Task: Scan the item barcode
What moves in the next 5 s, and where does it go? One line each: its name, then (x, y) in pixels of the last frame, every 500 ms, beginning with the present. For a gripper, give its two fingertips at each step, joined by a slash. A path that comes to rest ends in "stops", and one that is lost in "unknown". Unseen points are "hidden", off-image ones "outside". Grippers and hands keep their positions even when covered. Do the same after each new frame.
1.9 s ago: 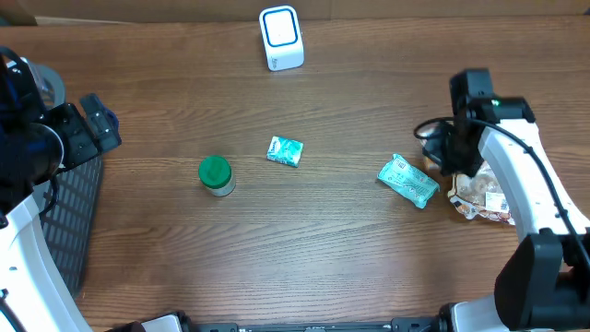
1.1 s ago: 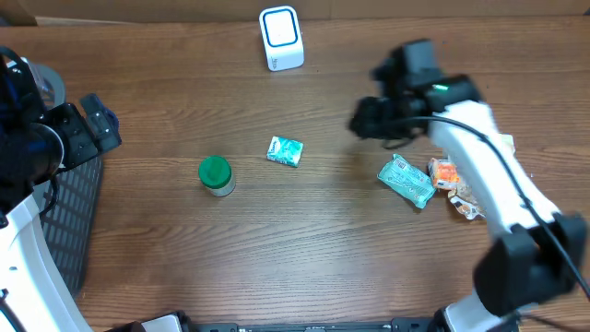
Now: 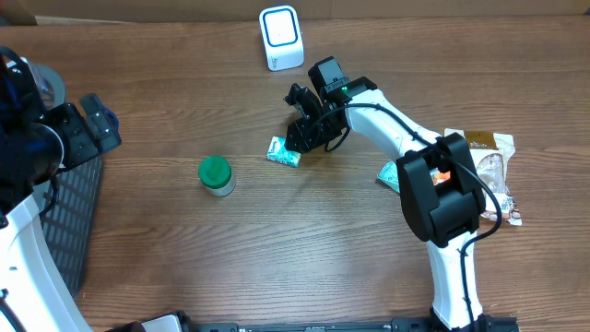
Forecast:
small teal tissue pack: (285, 152) (288, 158) (309, 151) (312, 152) (317, 147) (317, 147) (317, 147) (317, 147) (314, 149) (313, 150) (313, 154)
robot's right gripper: (288, 147)/(301, 140) (298, 156)/(299, 156) (319, 152)/(320, 152) (308, 161)/(330, 162) (325, 152)/(341, 148) (317, 125)/(332, 117) (316, 129)/(326, 125) (332, 128)/(332, 128) (338, 157)/(338, 157) (324, 152)/(341, 153) (320, 160)/(324, 160)

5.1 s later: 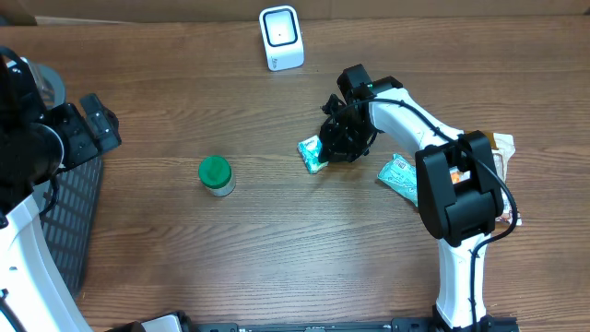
small teal tissue pack: (313, 155) (309, 157) (319, 119) (354, 101) (359, 98) (362, 96) (360, 99) (326, 127) (323, 124) hidden (288, 13)
robot's right gripper: (321, 160)/(323, 160) (319, 163)/(320, 163) (333, 129)/(333, 129) (364, 117)/(364, 117) (370, 114)/(370, 114) (370, 114)/(370, 114) (370, 115)/(370, 115) (329, 140)/(329, 140) (340, 160)/(341, 160) (342, 42)/(342, 42) (300, 16)/(300, 16)

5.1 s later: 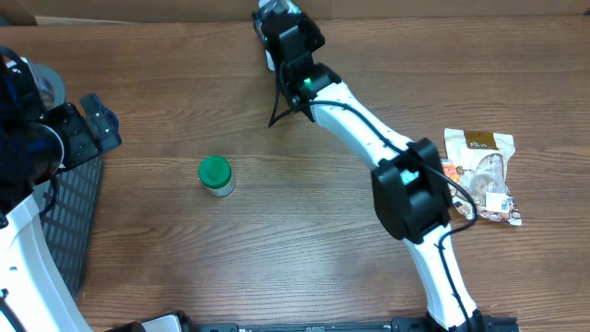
small teal tissue pack: (288, 13) (287, 21) (287, 22) hidden hidden hidden (416, 147) stops
robot's right gripper: (298, 22)/(298, 22) (297, 31)/(298, 31) (301, 39)/(301, 39) (335, 99)/(336, 99) (415, 134)/(415, 134) (429, 172)/(440, 175) (397, 143)/(434, 151) (305, 133)/(346, 130) (238, 149)/(277, 133) (214, 156)/(249, 135) (197, 167)/(227, 139)

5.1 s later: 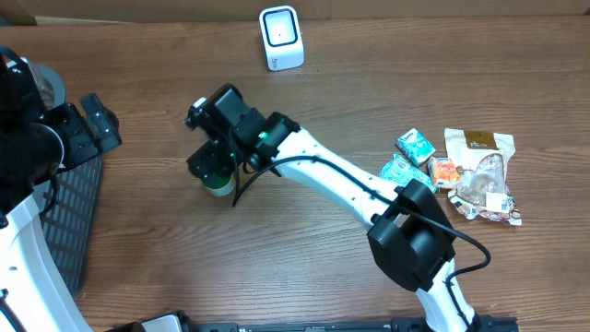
white jar with green lid: (217, 175) (216, 175) (214, 175) (237, 185) (270, 195) (279, 182) stops
robot's right gripper: (193, 172)/(223, 143) (198, 192)/(226, 163) (204, 188)/(225, 167) (220, 195)/(239, 173) (261, 208)/(275, 181) (277, 200)/(299, 166) (257, 169)/(301, 167) (258, 175)/(298, 184) (265, 180)/(295, 185) (272, 194)/(296, 174) (281, 207)/(297, 168)

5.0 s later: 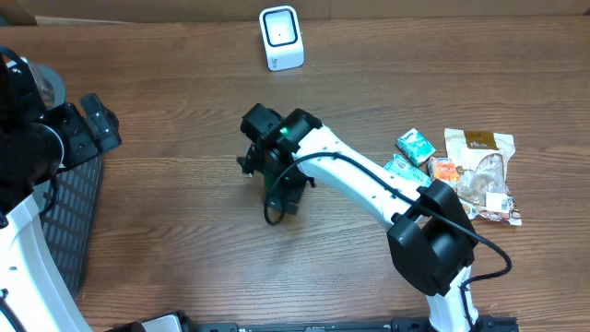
robot's right gripper: (281, 207)/(297, 168) (250, 179)/(292, 168) (263, 177)/(290, 175) (270, 190)/(293, 171) (282, 200)/(294, 166) (283, 187)/(322, 162) (317, 130)/(370, 125) (307, 137)/(351, 137) (276, 163)/(319, 155) (267, 182)/(307, 166) (269, 191)/(306, 175)

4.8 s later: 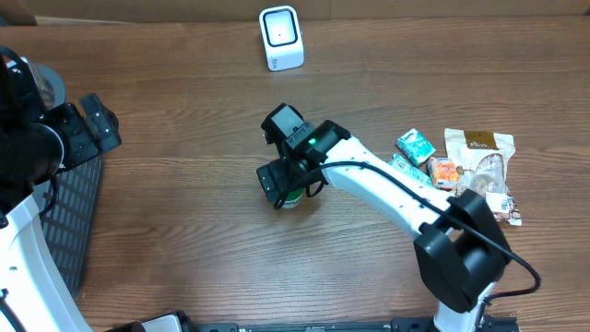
white jar with green lid: (288, 188) (288, 188) (288, 188) (288, 188) (288, 188) (288, 188) (289, 189) (282, 188) (287, 162) (317, 121) (319, 123)
robot's right gripper: (268, 189)/(306, 173) (268, 192)/(306, 176) (268, 192)/(306, 176) (268, 192)/(306, 176) (268, 192)/(306, 176) (269, 194)/(305, 178) (276, 193)/(300, 182) (272, 189)/(297, 178) (271, 166)/(288, 159) (329, 111)/(335, 115) (324, 118)/(333, 121)

